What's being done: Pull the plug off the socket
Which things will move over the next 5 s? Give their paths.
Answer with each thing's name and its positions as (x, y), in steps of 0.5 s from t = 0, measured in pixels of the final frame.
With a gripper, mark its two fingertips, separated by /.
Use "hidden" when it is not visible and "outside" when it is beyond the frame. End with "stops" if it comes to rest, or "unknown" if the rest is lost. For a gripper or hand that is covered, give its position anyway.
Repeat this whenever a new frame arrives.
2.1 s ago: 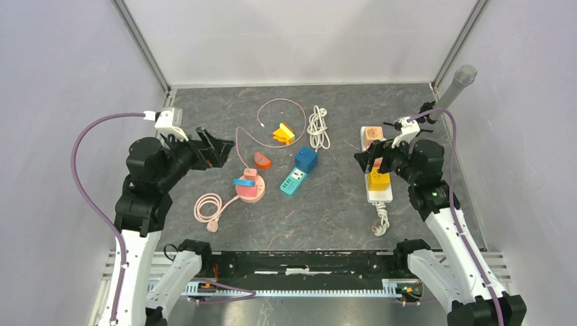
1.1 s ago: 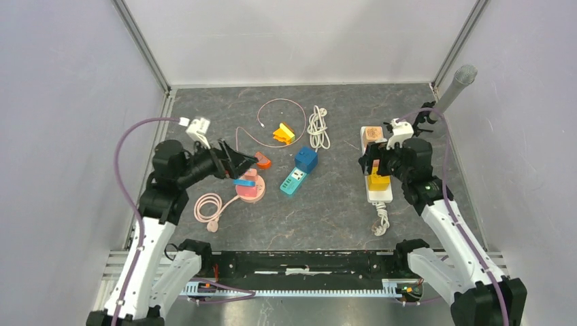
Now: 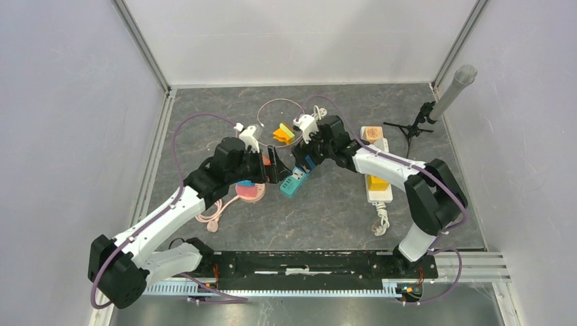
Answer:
blue cube plug: (306, 159) (309, 165) (316, 171) (315, 171) (315, 170) (316, 170) (316, 170) (319, 170) (323, 168) (321, 169) (317, 170)
teal power strip: (298, 176) (302, 179) (307, 184) (307, 184) (306, 184) (306, 184) (307, 184) (310, 183) (314, 183) (313, 184) (309, 185)
robot's left gripper: (272, 171)/(291, 171) (281, 173)/(300, 174) (280, 178)/(300, 179) (290, 182)/(301, 184) (293, 183)/(297, 184) (293, 183)/(296, 184) (294, 184)/(297, 185) (295, 184)/(298, 185) (298, 181)/(301, 182) (298, 182)/(301, 183) (290, 185)/(299, 187)
robot's right gripper: (297, 163)/(311, 147) (309, 167)/(320, 157) (311, 174)/(329, 161) (310, 173)/(322, 163) (309, 173)/(321, 163) (309, 172)/(321, 163) (310, 172)/(322, 162) (312, 171)/(324, 161) (318, 169)/(330, 161) (314, 171)/(326, 160) (309, 173)/(321, 163)

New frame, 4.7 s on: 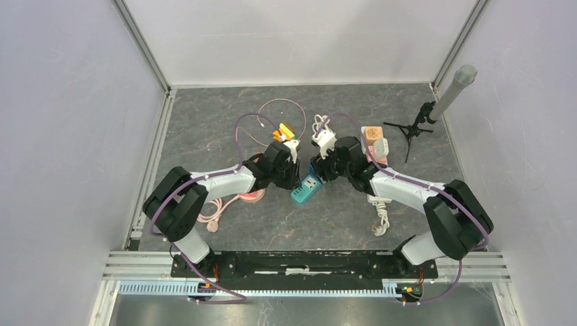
blue cube plug: (319, 169) (316, 170) (314, 170) (313, 170) (313, 170) (317, 169) (311, 151) (321, 146) (315, 149) (302, 152) (303, 151)
robot's left gripper: (296, 184)/(300, 185) (290, 186)/(296, 187) (291, 186)/(294, 187) (292, 186)/(294, 187) (292, 186)/(294, 187) (293, 187)/(294, 187) (295, 186)/(297, 186) (282, 186)/(293, 188) (267, 164)/(289, 168) (240, 149)/(265, 150) (240, 159)/(265, 159)
robot's right gripper: (313, 172)/(324, 162) (307, 173)/(319, 163) (306, 173)/(319, 164) (306, 174)/(318, 165) (306, 172)/(318, 163) (308, 173)/(319, 163) (302, 147)/(313, 137) (317, 145)/(332, 137) (309, 153)/(322, 146) (293, 149)/(304, 143) (296, 147)/(312, 141)

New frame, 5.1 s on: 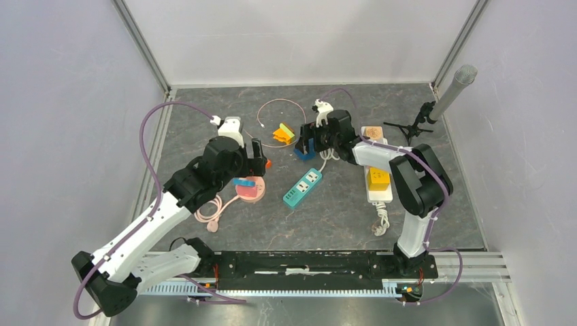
white power strip: (376, 165) (376, 165) (376, 165) (376, 165) (375, 165) (370, 166) (353, 171) stops
yellow cube plug: (379, 179) (379, 179) (379, 179) (379, 179) (378, 179) (373, 180) (357, 185) (356, 184) stops
pink cube plug: hidden hidden hidden (376, 156) (375, 156) (368, 158) (351, 164) stops
tan cube plug: (373, 135) (373, 135) (373, 135) (373, 135) (372, 135) (364, 137) (345, 141) stops
small white charger plug: (380, 148) hidden hidden hidden hidden (371, 149) (353, 151) stops
robot's left gripper: (239, 158)/(265, 158) (230, 163)/(256, 163) (234, 168)/(259, 170) (266, 169)/(286, 171) (289, 164)/(306, 164) (307, 165)/(324, 162) (330, 163)/(341, 159) (340, 162)/(346, 160) stops
robot's right gripper: (297, 146)/(314, 140) (310, 140)/(330, 132) (360, 153)/(388, 150) (372, 156)/(387, 156) (376, 149)/(379, 149) (368, 151)/(371, 151) (350, 157)/(353, 157) stops

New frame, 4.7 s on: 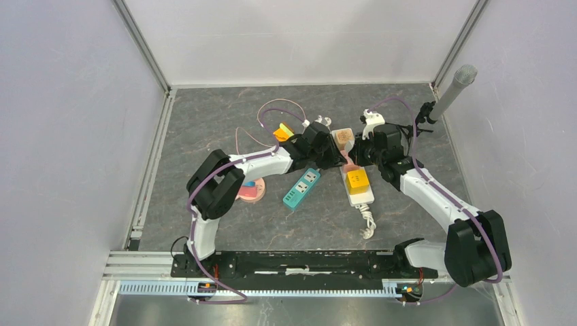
small white charger plug: (351, 148) (352, 147) (356, 140) (361, 127) hidden hidden hidden hidden hidden hidden hidden
robot's left gripper: (342, 163)/(346, 162) (343, 162)/(347, 160) (343, 160)/(346, 159) (343, 161)/(348, 159) (334, 158)/(346, 156) (325, 159)/(339, 157) (325, 159)/(338, 157) (322, 159)/(338, 157) (316, 158)/(337, 156) (325, 158)/(343, 154) (341, 157)/(351, 153)
robot's right gripper: (350, 153)/(353, 152) (350, 153)/(353, 152) (347, 151)/(350, 150) (359, 132)/(362, 131) (390, 165)/(393, 165) (401, 182)/(407, 182) (385, 177)/(405, 179) (359, 160)/(383, 156) (348, 171)/(370, 164) (349, 178)/(364, 174) (349, 177)/(365, 174)

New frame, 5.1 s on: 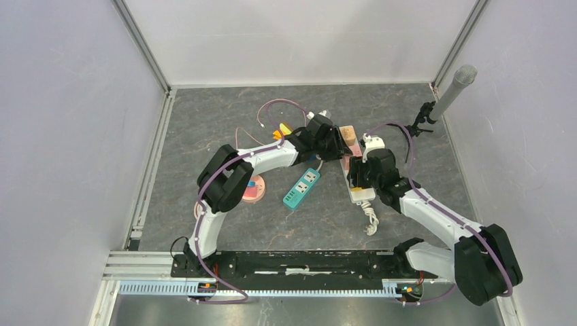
yellow cube plug: (360, 179) (360, 179) (361, 179) (361, 179) (361, 181) hidden hidden (359, 172) (357, 164) (334, 183) (323, 202)
robot's left gripper: (342, 156)/(351, 153) (345, 155)/(351, 153) (345, 155)/(351, 153) (346, 156)/(351, 154) (346, 156)/(352, 154) (347, 157)/(353, 155) (348, 158)/(353, 156) (349, 157)/(352, 156) (343, 158)/(349, 155) (313, 142)/(321, 139) (305, 144)/(315, 140)
robot's right gripper: (348, 176)/(365, 174) (349, 176)/(365, 174) (348, 177)/(364, 174) (348, 178)/(365, 175) (348, 179)/(372, 176) (353, 182)/(370, 180) (352, 184)/(368, 180) (352, 181)/(368, 179) (350, 161)/(367, 159) (329, 185)/(342, 181) (316, 209)/(327, 203)

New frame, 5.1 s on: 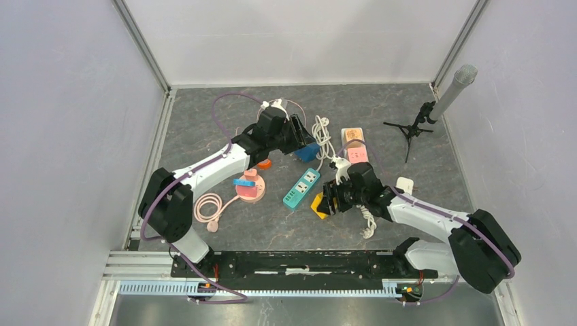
yellow cube plug: (322, 205) (334, 196) stops
pink cube plug: (357, 156) (357, 156) hidden (357, 156) (358, 157) (359, 157) hidden hidden hidden (345, 148) hidden
robot's left gripper: (304, 145)/(315, 140) (303, 146)/(316, 140) (316, 155)/(327, 151) (333, 141)/(347, 136) (345, 146)/(357, 141) (348, 143)/(358, 140) (349, 141)/(356, 138) stops
robot's right gripper: (318, 208)/(330, 202) (323, 189)/(343, 180) (344, 167)/(370, 161) (349, 161)/(371, 157) (350, 160)/(366, 157) (349, 161)/(367, 158) (351, 160)/(367, 158) (350, 161)/(366, 157) (350, 161)/(366, 158) (340, 153)/(356, 150) (357, 150)/(374, 148)

